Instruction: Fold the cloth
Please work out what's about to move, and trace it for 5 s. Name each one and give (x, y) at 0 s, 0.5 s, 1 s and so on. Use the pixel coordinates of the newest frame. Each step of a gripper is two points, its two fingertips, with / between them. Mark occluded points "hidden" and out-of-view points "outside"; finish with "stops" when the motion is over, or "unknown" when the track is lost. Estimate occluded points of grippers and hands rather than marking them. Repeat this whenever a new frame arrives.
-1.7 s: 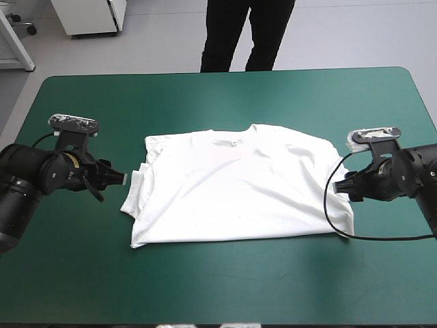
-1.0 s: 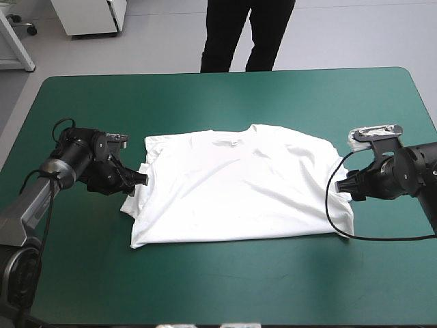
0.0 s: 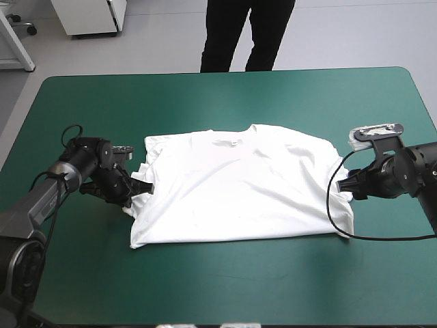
left gripper: (130, 206)/(126, 206) (151, 202)/(147, 201) (167, 195)/(163, 194) (163, 176)/(158, 175) (159, 157)/(152, 155) (156, 147)/(147, 145) (153, 148)/(145, 146) (151, 149)/(143, 147) (145, 149)/(136, 147) (137, 152)/(127, 150) (136, 198)/(126, 196)
right gripper: (350, 173)/(354, 172) (350, 173)/(354, 172) (350, 175)/(354, 174) (348, 183)/(355, 182) (346, 190)/(355, 191) (341, 192)/(349, 193) (329, 186)/(334, 186) (316, 185)/(319, 185) (314, 175)/(320, 174) (323, 154)/(333, 153) (346, 155)/(354, 153)

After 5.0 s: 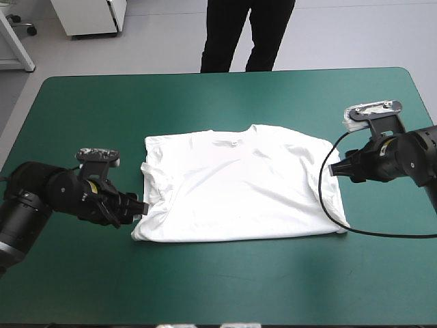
white T-shirt: (242, 185) (242, 185) (241, 186) (241, 186) (241, 186) (240, 184) (240, 176) (242, 167) (244, 158) stops
left gripper: (136, 197)/(126, 195) (139, 211)/(131, 210) (142, 225)/(137, 224) (144, 236)/(141, 235) (144, 236)/(141, 235) (142, 230)/(138, 230) (138, 206)/(134, 205) (145, 167)/(142, 167) (152, 133)/(148, 132) (157, 134)/(146, 133) (161, 135)/(145, 133)
right gripper: (346, 154)/(354, 152) (343, 169)/(352, 167) (339, 185)/(349, 183) (335, 207)/(346, 206) (332, 229)/(341, 231) (333, 228)/(337, 228) (337, 204)/(340, 204) (330, 167)/(333, 166) (324, 131)/(328, 131) (325, 124)/(334, 124) (335, 118)/(348, 118)

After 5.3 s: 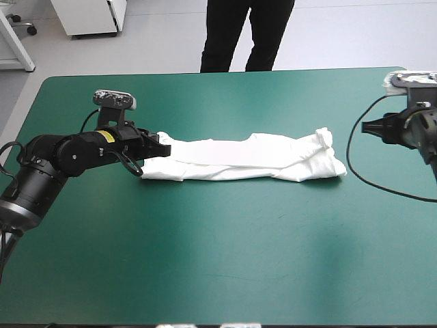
white T-shirt: (244, 159) (244, 159) (244, 159) (244, 159) (244, 157) (244, 154) (243, 151) (239, 148) (230, 146) (211, 148) (200, 155)
left gripper: (158, 137)/(147, 135) (195, 136)/(190, 135) (231, 163)/(228, 162) (232, 165)/(228, 165) (232, 167)/(229, 166) (232, 167)/(229, 166) (232, 167)/(229, 166) (222, 142)/(218, 142) (199, 103)/(195, 102) (165, 75)/(160, 74) (158, 71)/(153, 70)
right gripper: (384, 117)/(395, 115) (380, 139)/(391, 124) (362, 145)/(373, 130) (342, 155)/(349, 141) (329, 156)/(333, 145) (324, 147)/(328, 139) (320, 138)/(322, 134) (314, 127)/(315, 124) (291, 117)/(293, 113) (229, 122)/(230, 118) (184, 141)/(185, 136)

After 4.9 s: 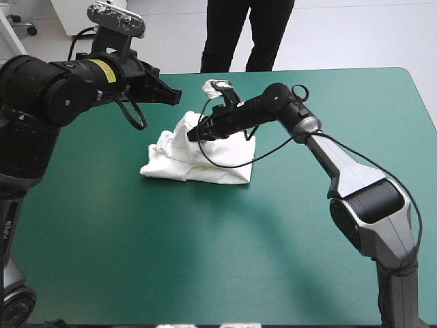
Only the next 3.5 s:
white T-shirt: (201, 154) (199, 159) (199, 159) (199, 159) (199, 159) (204, 160) (240, 164) (308, 174)
left gripper: (158, 71)/(153, 70) (158, 71)/(153, 70) (149, 68)/(144, 66) (143, 65)/(138, 63) (143, 65)/(138, 64) (143, 65)/(138, 64) (137, 63)/(132, 62) (133, 62)/(128, 61)
right gripper: (188, 137)/(189, 134) (174, 149)/(174, 142) (251, 133)/(252, 125) (254, 144)/(254, 137) (239, 151)/(243, 156) (238, 157)/(242, 159) (281, 165)/(284, 167) (351, 179)/(354, 180)

